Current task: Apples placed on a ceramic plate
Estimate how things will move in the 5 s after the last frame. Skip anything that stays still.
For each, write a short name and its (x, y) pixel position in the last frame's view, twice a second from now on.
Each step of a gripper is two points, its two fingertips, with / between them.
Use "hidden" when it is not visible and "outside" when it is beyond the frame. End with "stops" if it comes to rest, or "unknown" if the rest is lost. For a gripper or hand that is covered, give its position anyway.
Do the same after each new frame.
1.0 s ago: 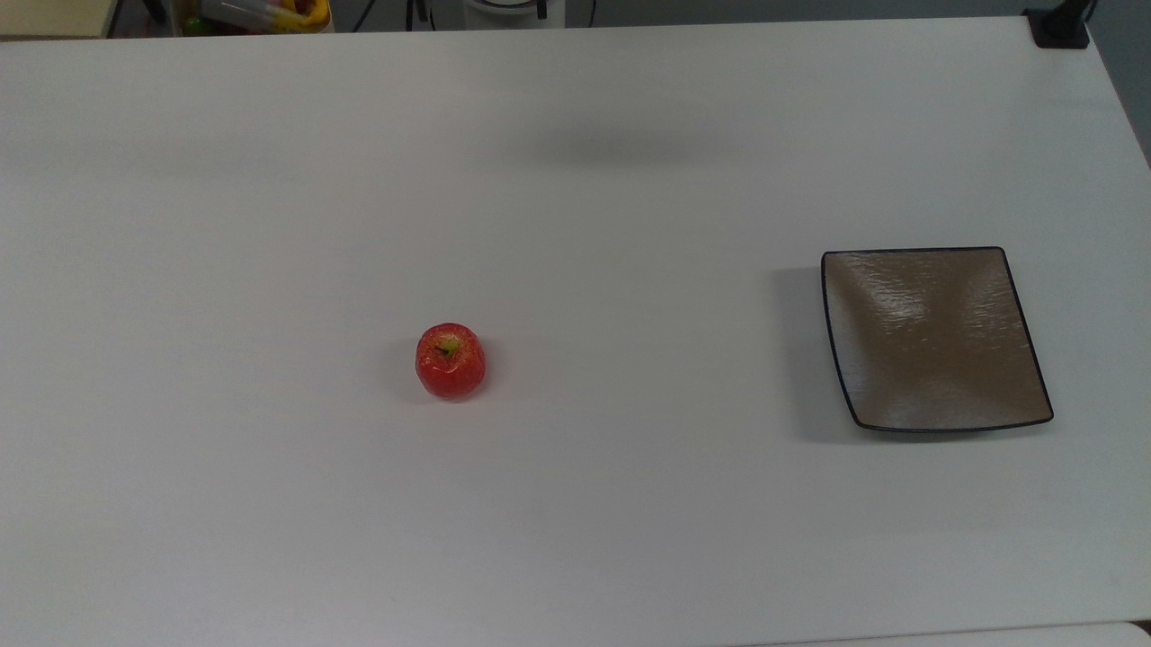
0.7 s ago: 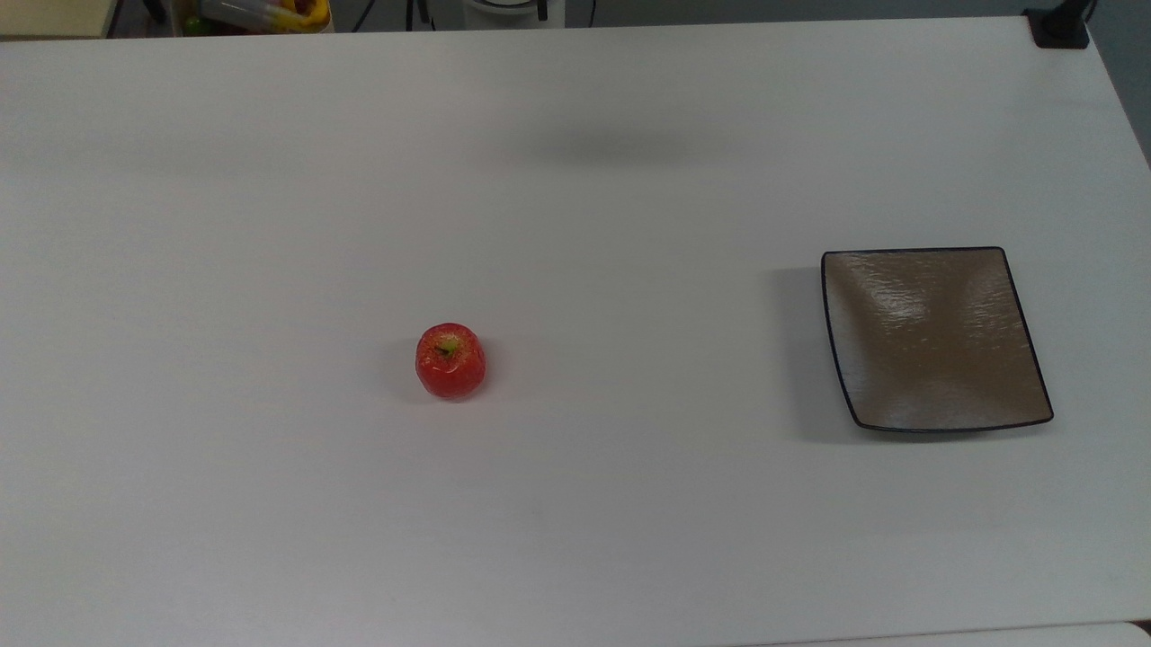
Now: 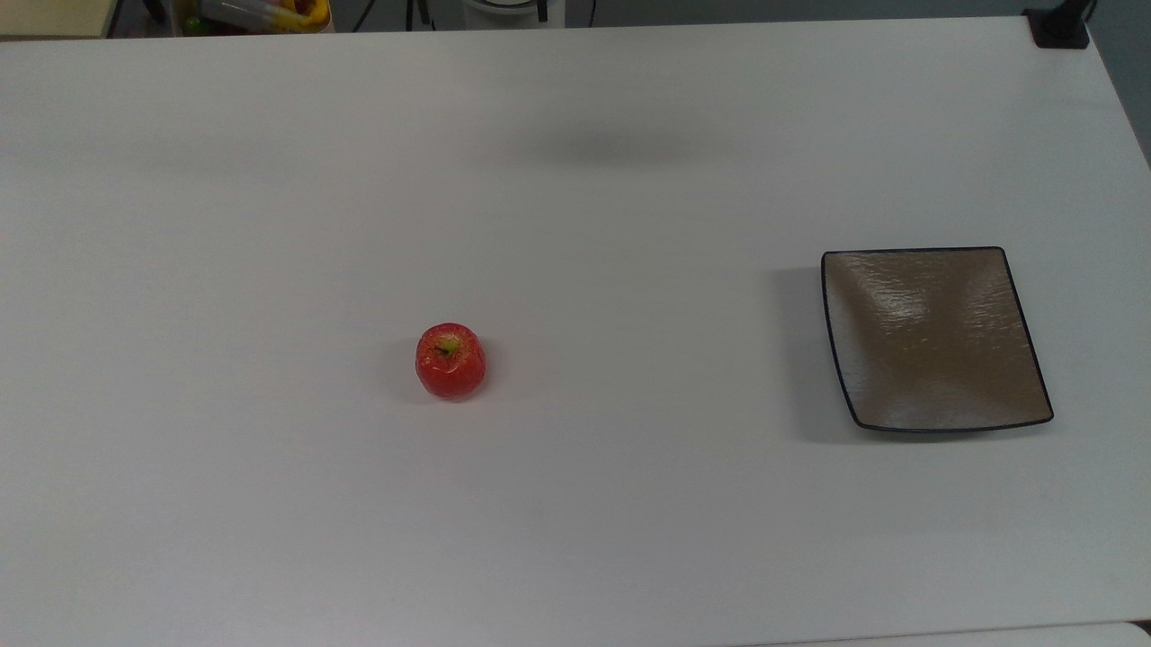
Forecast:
red apple: (450, 361) (450, 361) (450, 361) (450, 361) (450, 361) (450, 361) (450, 361) (457, 361) (457, 358) (455, 252) (541, 166)
gripper: (433, 18)/(538, 16) (434, 25)/(538, 23) (390, 96)/(495, 96) (375, 218)/(474, 221) (394, 314)/(485, 315) (400, 348)/(487, 349) (402, 361)/(485, 360) (419, 371)/(496, 367) (424, 372)/(488, 369) (411, 263)/(486, 263) (494, 163)/(571, 156)

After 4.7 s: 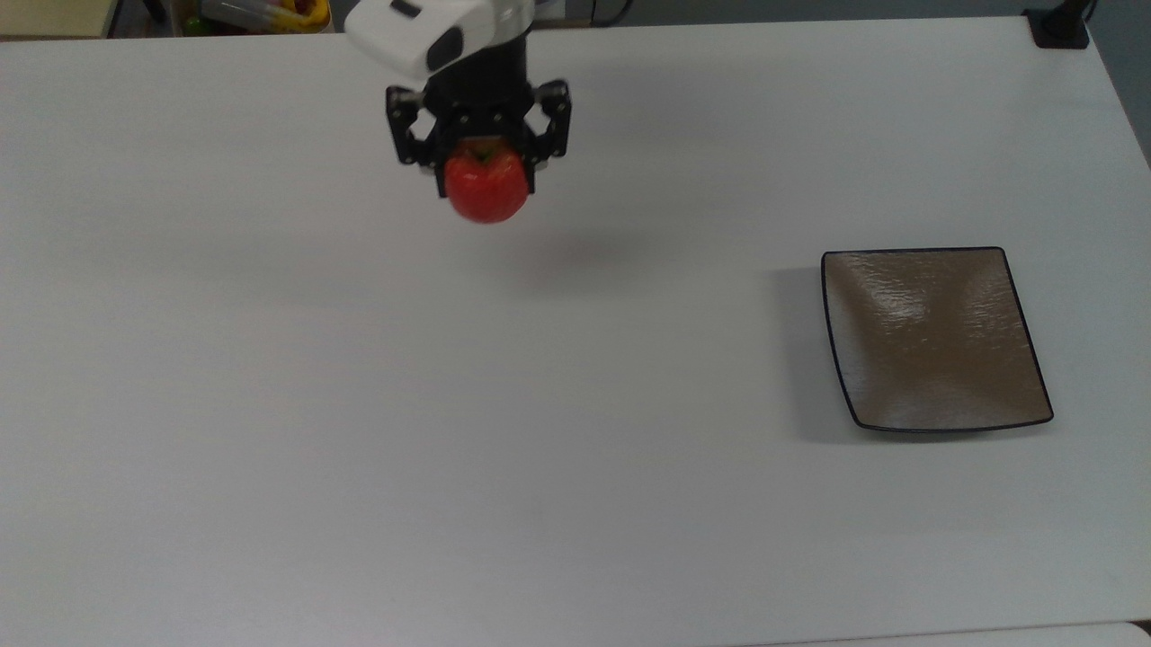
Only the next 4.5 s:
red apple: (486, 182) (596, 150) (783, 190) (889, 251) (918, 296) (925, 328) (930, 339) stops
gripper: (445, 192)/(523, 188) (553, 162)/(627, 149) (749, 204)/(820, 185) (862, 280)/(923, 254) (892, 326)/(946, 301) (893, 349)/(947, 324) (885, 351)/(951, 317) (897, 318)/(970, 286) (763, 147)/(863, 131) outside

